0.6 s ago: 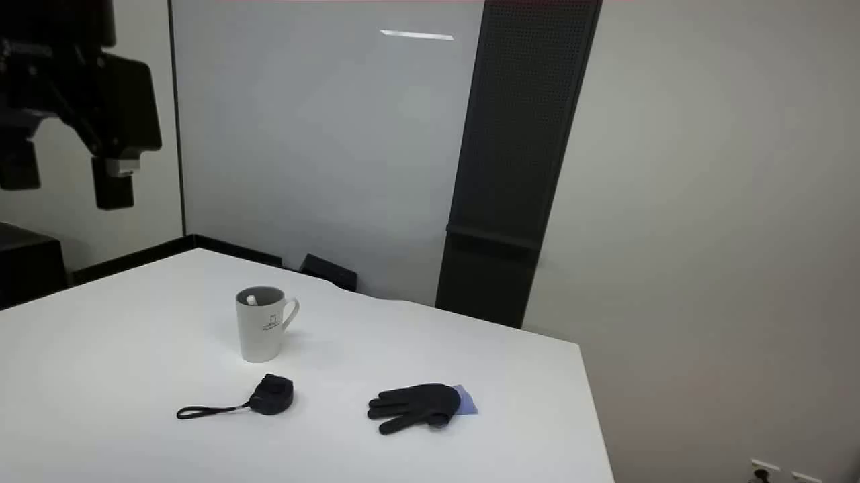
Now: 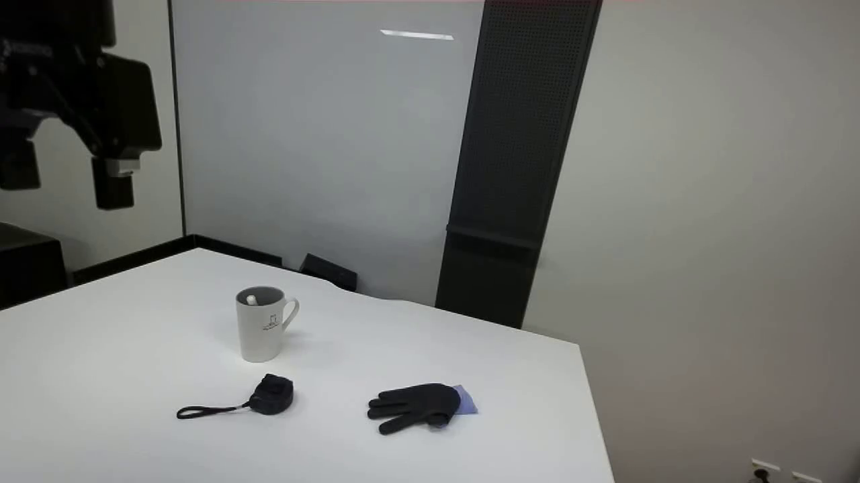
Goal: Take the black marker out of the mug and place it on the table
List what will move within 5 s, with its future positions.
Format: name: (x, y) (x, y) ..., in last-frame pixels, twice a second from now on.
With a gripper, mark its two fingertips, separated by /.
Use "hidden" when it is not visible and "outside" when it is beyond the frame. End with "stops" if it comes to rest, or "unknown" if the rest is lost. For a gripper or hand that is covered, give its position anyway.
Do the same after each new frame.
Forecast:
gripper: (115, 204)/(28, 187) (116, 204)/(28, 188) (174, 208)/(92, 196) (243, 196)/(169, 191) (291, 191)/(225, 188) (298, 218)/(236, 216) (298, 215)/(236, 213) (294, 221)/(235, 223) (280, 244)/(225, 249) (280, 268)/(227, 273) (279, 283)/(227, 288)

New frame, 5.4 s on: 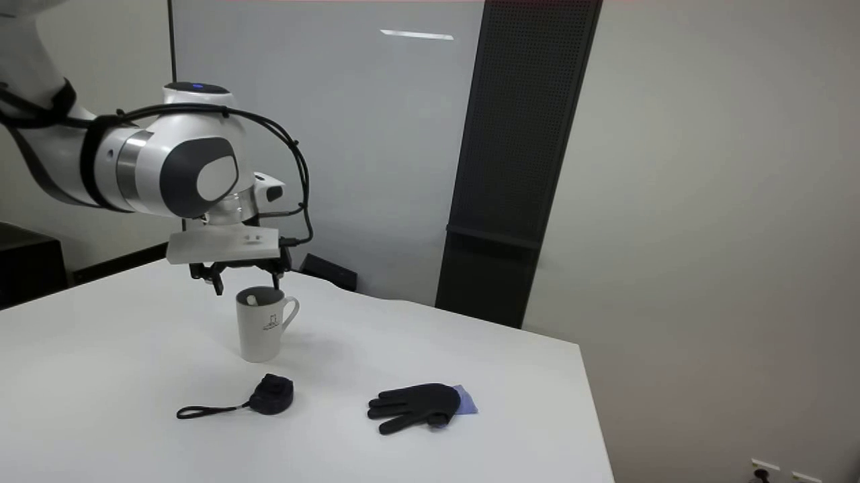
black and white marker: (261, 327) (261, 327) (261, 327) (260, 325) (265, 303) (275, 265) (274, 301) (272, 343) (270, 384) (235, 424) (219, 444)
gripper: (276, 287)/(224, 292) (274, 294)/(226, 299) (263, 301)/(238, 303) (259, 301)/(245, 302) (268, 281)/(254, 281) (278, 240)/(263, 240) (309, 220)/(294, 221) (318, 276)/(302, 274) (291, 343)/(274, 338) (260, 383)/(244, 376) (246, 402)/(230, 393)

